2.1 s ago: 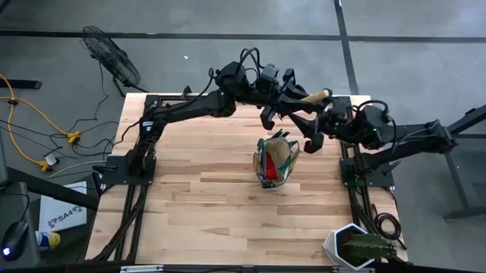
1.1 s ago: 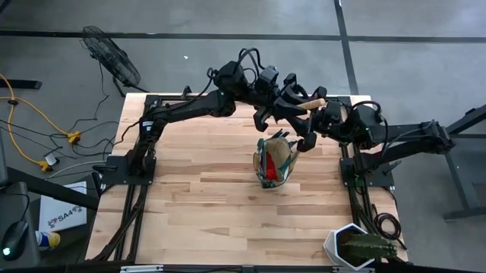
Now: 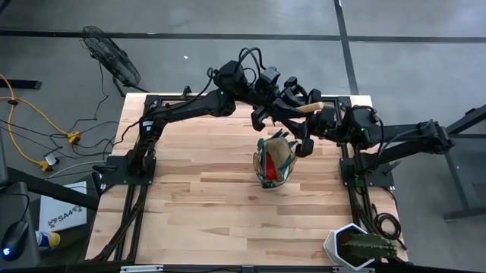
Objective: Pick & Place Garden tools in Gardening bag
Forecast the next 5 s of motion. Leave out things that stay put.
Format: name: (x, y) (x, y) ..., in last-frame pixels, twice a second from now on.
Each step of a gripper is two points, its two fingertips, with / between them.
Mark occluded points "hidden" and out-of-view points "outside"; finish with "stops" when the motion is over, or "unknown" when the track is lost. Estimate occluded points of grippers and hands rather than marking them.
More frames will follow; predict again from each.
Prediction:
robot's left gripper: (309, 110)/(306, 113) (307, 112)/(305, 115) (307, 114)/(304, 117) (303, 121)/(300, 123) (303, 123)/(299, 126) (311, 109)/(309, 113) stops
robot's right gripper: (279, 117)/(280, 110) (282, 117)/(283, 110) (279, 122)/(280, 115) (279, 121)/(279, 119) (278, 124)/(278, 122) (296, 122)/(298, 114) (311, 109)/(315, 100) (311, 109)/(314, 100) (315, 112)/(318, 103) (303, 109)/(306, 100) (303, 105)/(305, 102)

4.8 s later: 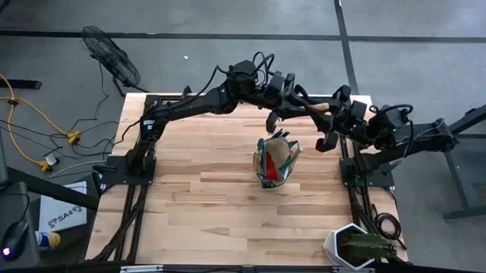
wooden-handled garden tool: (307, 108) (306, 109) (300, 114) (288, 124) (282, 128) (280, 129) stops
robot's left gripper: (313, 108)/(312, 112) (312, 110)/(311, 114) (304, 112)/(301, 124) (292, 100)/(290, 113) (290, 105)/(287, 119) (289, 111)/(286, 123) (290, 113)/(287, 125) (289, 119)/(287, 124) stops
robot's right gripper: (303, 106)/(305, 101) (304, 105)/(305, 102) (304, 107)/(305, 104) (291, 117)/(291, 115) (274, 121)/(274, 118) stops

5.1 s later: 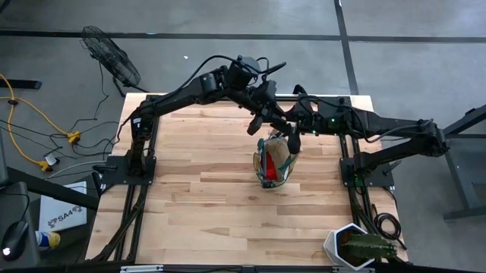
wooden-handled garden tool: (278, 130) (274, 132) (268, 129) (262, 126) (262, 133) (265, 141) (256, 144) (250, 147) (251, 149) (254, 149) (257, 150)
robot's left gripper: (287, 122)/(286, 125) (285, 119)/(284, 122) (274, 108)/(274, 112) (270, 115)/(270, 118) (269, 127)/(270, 130) (279, 133)/(279, 136) (264, 132)/(264, 135) (256, 137)/(256, 140) (257, 142)/(257, 145) (260, 142)/(260, 145) (262, 142)/(262, 145)
robot's right gripper: (272, 122)/(274, 115) (273, 129)/(275, 122) (285, 131)/(288, 125) (299, 140)/(302, 134) (302, 140)/(305, 134) (303, 135)/(306, 130) stops

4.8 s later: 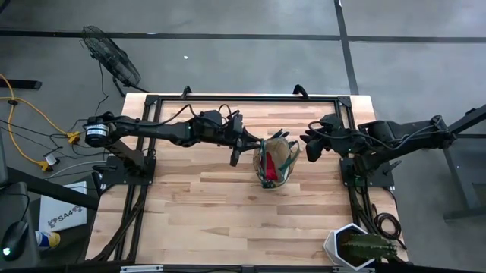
wooden-handled garden tool: (257, 149) (257, 151) (259, 153) (260, 155) stops
robot's left gripper: (262, 142)/(262, 145) (262, 142)/(262, 145) (264, 146)/(264, 149) (266, 150)/(265, 153) (269, 149)/(269, 152) (270, 151)/(270, 154) (271, 152)/(270, 155) (270, 152)/(269, 155) (270, 148)/(269, 161) (270, 147)/(268, 160) (266, 144)/(265, 152)

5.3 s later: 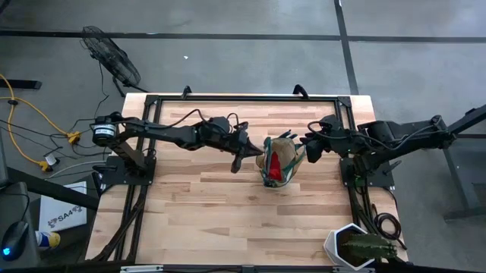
robot's left gripper: (263, 153)/(263, 153) (263, 156)/(263, 156) (263, 153)/(263, 153) (253, 145)/(253, 145) (242, 140)/(242, 140) (241, 137)/(241, 137) (246, 139)/(246, 139) (260, 152)/(260, 152) (261, 153)/(261, 153) (258, 155)/(258, 155) (241, 157)/(241, 157)
robot's right gripper: (300, 139)/(305, 135) (296, 142)/(301, 138) (296, 143)/(300, 139) (297, 141)/(302, 137) (310, 143)/(314, 138) (315, 146)/(316, 144) (321, 142)/(321, 142) (323, 144)/(323, 144) (315, 149)/(315, 149) (305, 151)/(305, 151) (307, 155)/(307, 155)

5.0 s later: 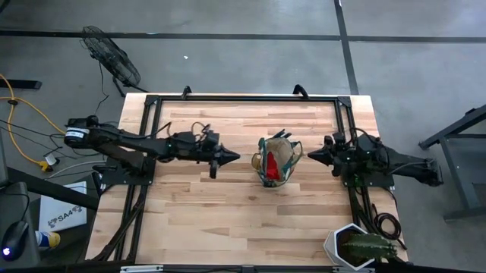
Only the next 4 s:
robot's left gripper: (241, 157)/(241, 157) (231, 153)/(231, 153) (230, 152)/(230, 152) (231, 155)/(231, 155) (217, 154)/(217, 154) (209, 154)/(209, 154) (207, 157)/(207, 157) (201, 158)/(201, 158) (193, 162)/(193, 162)
robot's right gripper: (307, 155)/(307, 155) (311, 151)/(311, 151) (312, 142)/(312, 142) (309, 147)/(309, 147) (305, 155)/(305, 155) (305, 158)/(305, 158) stops

